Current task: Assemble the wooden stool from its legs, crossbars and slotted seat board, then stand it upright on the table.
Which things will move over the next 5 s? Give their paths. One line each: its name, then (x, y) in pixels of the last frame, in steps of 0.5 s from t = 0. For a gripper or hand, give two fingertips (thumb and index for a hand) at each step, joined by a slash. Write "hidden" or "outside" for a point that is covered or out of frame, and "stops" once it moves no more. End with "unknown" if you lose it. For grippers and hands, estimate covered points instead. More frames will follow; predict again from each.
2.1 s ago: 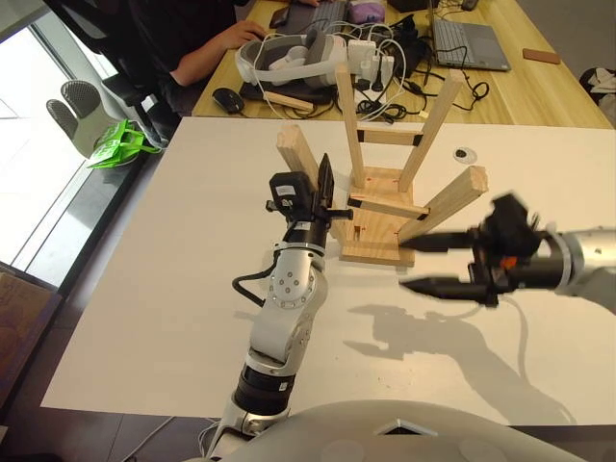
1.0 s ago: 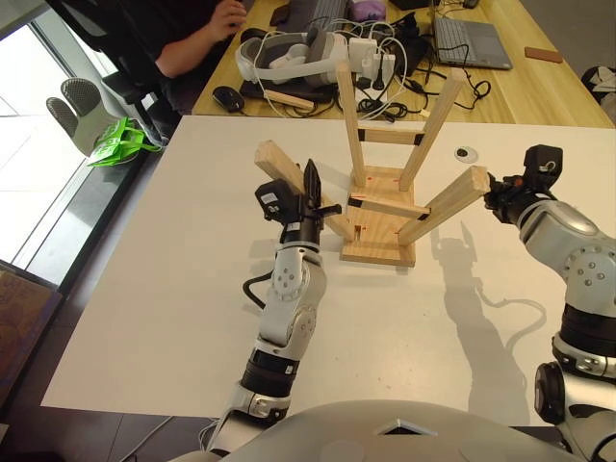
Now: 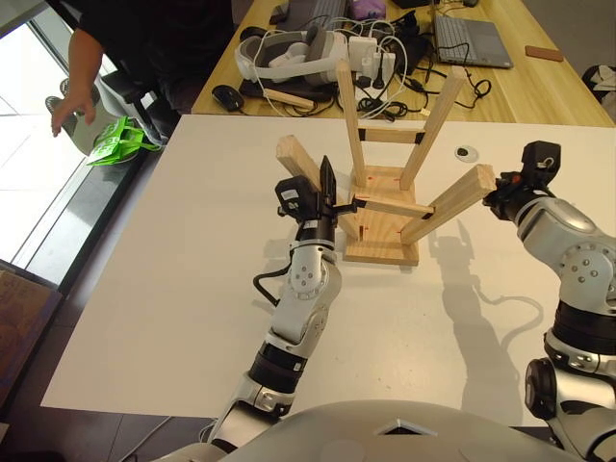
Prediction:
wooden stool assembly: (398, 183) (398, 183) (400, 184) (395, 185) (388, 182) (383, 179) stops
wooden stool leg: (319, 189) (325, 191) (346, 193) (322, 193) (327, 190) (325, 189) (331, 191) (337, 193) stops
left gripper: (303, 161)/(325, 155) (312, 164)/(334, 160) (339, 165)/(362, 164) (310, 165)/(332, 160) (312, 165)/(333, 160) (310, 165)/(331, 161) (308, 157)/(339, 152) (307, 149)/(347, 142) (304, 144)/(349, 136) stops
right gripper: (478, 173)/(498, 178) (477, 171)/(498, 177) (475, 166)/(499, 173) (478, 168)/(499, 176) (478, 164)/(502, 172) (478, 157)/(510, 160) (486, 140)/(520, 143) (494, 124)/(529, 126) (460, 142)/(484, 135) (408, 182)/(416, 163) (396, 223)/(406, 202)
human hand on the left: (90, 121)/(56, 135) (189, 66)/(184, 65) (228, 45)/(235, 38) (227, 45)/(234, 38) (226, 46)/(233, 39) (218, 67)/(223, 62) outside outside outside outside outside

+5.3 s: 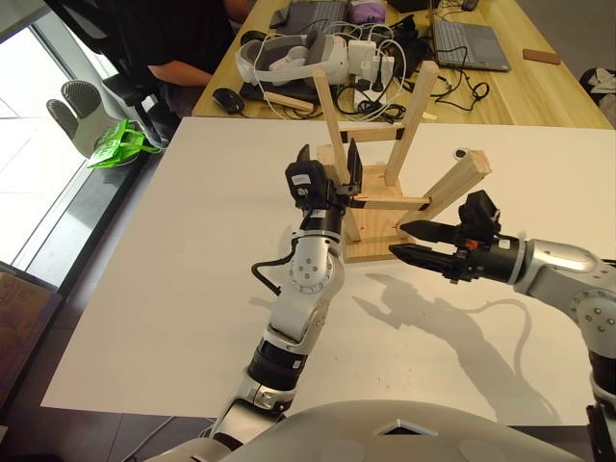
wooden stool assembly: (385, 177) (387, 172) (384, 169) (383, 169) (385, 168) (395, 164) (394, 160) (391, 162) (392, 161) (388, 156) (386, 154)
wooden stool leg: (340, 193) (348, 194) (351, 194) (350, 194) (350, 190) (352, 177) (354, 174) (344, 172) (351, 175) stops
left gripper: (308, 143)/(352, 138) (309, 143)/(354, 139) (314, 142)/(359, 139) (315, 145)/(360, 141) (319, 141)/(363, 136) (330, 118)/(374, 114) (304, 92)/(354, 90) (252, 5)/(313, 0) outside (338, 50)/(388, 82) (282, 92)/(330, 105)
right gripper: (389, 247)/(399, 226) (401, 205)/(422, 193) (366, 192)/(384, 175) (376, 184)/(398, 172) (386, 178)/(411, 170) (391, 178)/(417, 167) (409, 124)/(436, 121) (475, 23)/(509, 28) (527, 61)/(561, 64) (489, 141)/(518, 142) (477, 152)/(503, 156)

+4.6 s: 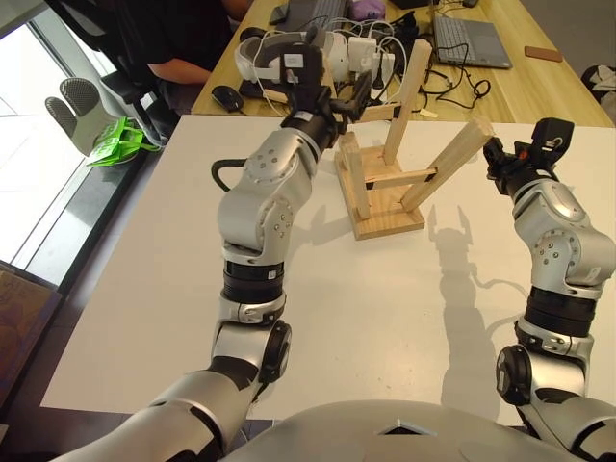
wooden stool assembly: (386, 154) (386, 154) (384, 157) (370, 172) (365, 176) (362, 178) (362, 178) (363, 178) (352, 176) (341, 171) (336, 168)
wooden stool leg: (356, 175) (356, 175) (344, 176) (325, 193) (327, 200) (321, 198) (323, 198) (323, 197) (333, 201) (329, 198) (316, 195)
left gripper: (319, 29)/(370, 70) (272, 108)/(321, 114) (287, 145)/(326, 148) (271, 168)/(310, 175) (289, 182)/(311, 186) (279, 171)/(296, 170) outside outside (388, 122)/(406, 132) (347, 87)/(365, 93) (294, 129)/(309, 129)
right gripper: (489, 138)/(518, 142) (474, 156)/(500, 159) (444, 163)/(467, 161) (429, 183)/(451, 175) (436, 181)/(449, 178) (435, 188)/(446, 183) (450, 179)/(460, 174) (477, 164)/(485, 161) (505, 153)/(512, 151) (495, 152)/(502, 151) (444, 143)/(451, 141)

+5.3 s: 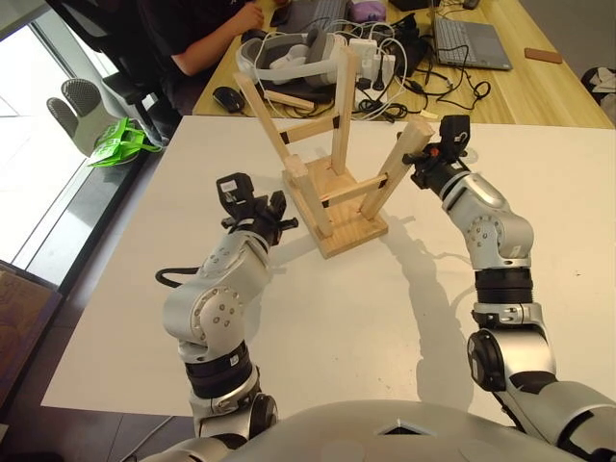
wooden stool assembly: (335, 169) (328, 181) (337, 182) (346, 183) (349, 184) (349, 184) (353, 188) (355, 191) (354, 191) (355, 197) (359, 207)
wooden stool leg: (310, 195) (281, 197) (290, 199) (299, 200) (303, 200) (303, 200) (315, 209) (321, 216) (319, 218) (313, 217) (305, 213)
left gripper: (268, 194)/(281, 192) (250, 184)/(265, 184) (253, 190)/(268, 189) (256, 196)/(271, 195) (240, 182)/(252, 179) (203, 180)/(215, 176) (254, 170)/(266, 166) (271, 149)/(282, 146) (218, 131)/(225, 128) (231, 165)/(237, 162) (288, 234)/(296, 232)
right gripper: (399, 136)/(406, 133) (401, 173)/(408, 170) (417, 184)/(423, 181) (432, 194)/(438, 191) (476, 187)/(483, 185) (506, 180)/(512, 178) (464, 172)/(471, 169) (437, 168)/(450, 162) (466, 170)/(491, 161) (477, 173)/(498, 165) (475, 176)/(483, 173)
human hand on the left: (260, 23)/(263, 13) (260, 24)/(264, 13) (263, 19)/(269, 9) (265, 14)/(273, 5) (267, 19)/(275, 10) (268, 20)/(279, 14) (267, 21)/(277, 13) (266, 18)/(274, 10) (264, 13)/(273, 5) (263, 16)/(272, 8) (262, 24)/(272, 16)

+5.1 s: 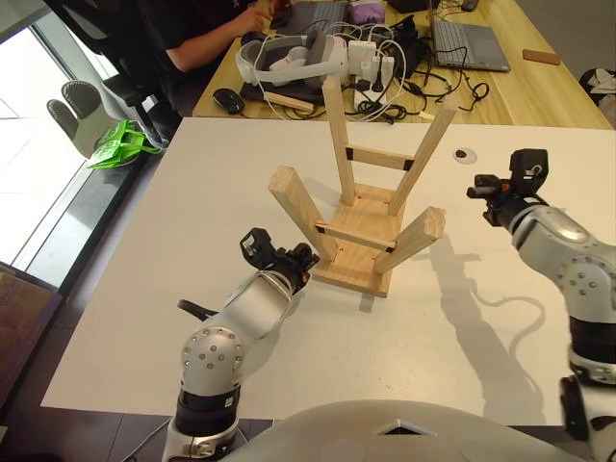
wooden stool assembly: (360, 209) (360, 209) (360, 210) (369, 200) (373, 192) (371, 182) (373, 175) (374, 172) (370, 175) (364, 174) (361, 170)
wooden stool leg: (303, 213) (303, 213) (303, 213) (315, 207) (320, 202) (322, 193) (329, 188) (331, 187) (321, 187) (318, 188) (325, 191)
left gripper: (299, 248)/(308, 245) (270, 227)/(278, 223) (252, 198)/(260, 194) (209, 111)/(217, 108) (205, 51)/(213, 49) (241, 41)/(249, 39) (317, 29)/(326, 29) (365, 10)/(375, 13) (384, 28)/(393, 32) (370, 61)/(379, 64) (335, 86)/(343, 88)
right gripper: (475, 177)/(480, 174) (429, 242)/(432, 237) (368, 301)/(370, 297) (371, 306)/(373, 302) (376, 295)/(379, 291) (381, 267)/(384, 263) (374, 267)/(378, 263) (369, 271)/(372, 267) (366, 272)/(369, 268) (362, 273)/(365, 269) (359, 274)/(362, 270)

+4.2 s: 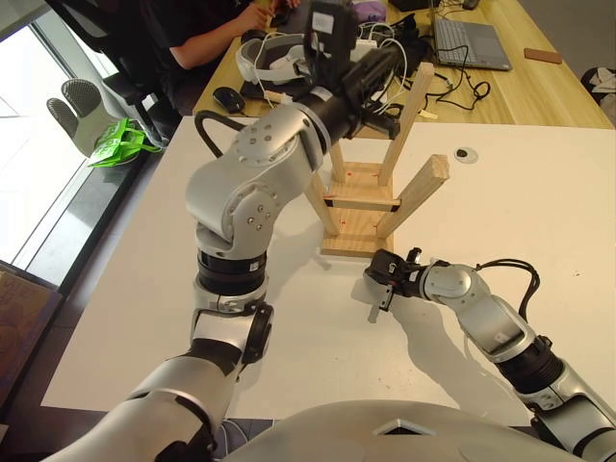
wooden stool assembly: (367, 176) (363, 172) (359, 168) (359, 168) (359, 168) (359, 168) (359, 168) (361, 167) (373, 157) (385, 148) (411, 157)
wooden stool leg: (314, 187) (321, 189) (328, 192) (328, 192) (328, 192) (328, 192) (328, 192) (333, 186) (357, 161) (380, 135) (428, 151)
left gripper: (391, 46)/(400, 49) (356, 71)/(365, 74) (321, 96)/(329, 98) (296, 82)/(305, 82) (283, 85)/(291, 85) (286, 93)/(294, 93) (297, 95)/(305, 95) (301, 94)/(310, 93) (282, 75)/(291, 75) (264, 57)/(272, 56) (258, 53)/(267, 52)
right gripper: (365, 272)/(368, 269) (361, 273)/(364, 270) (357, 274)/(360, 270) (385, 121)/(399, 114) (439, 108)/(459, 106) (452, 145)/(478, 145) (428, 154)/(460, 152) (411, 163)/(449, 159) (427, 172)/(460, 168) (443, 181)/(470, 178) (404, 221)/(430, 216)

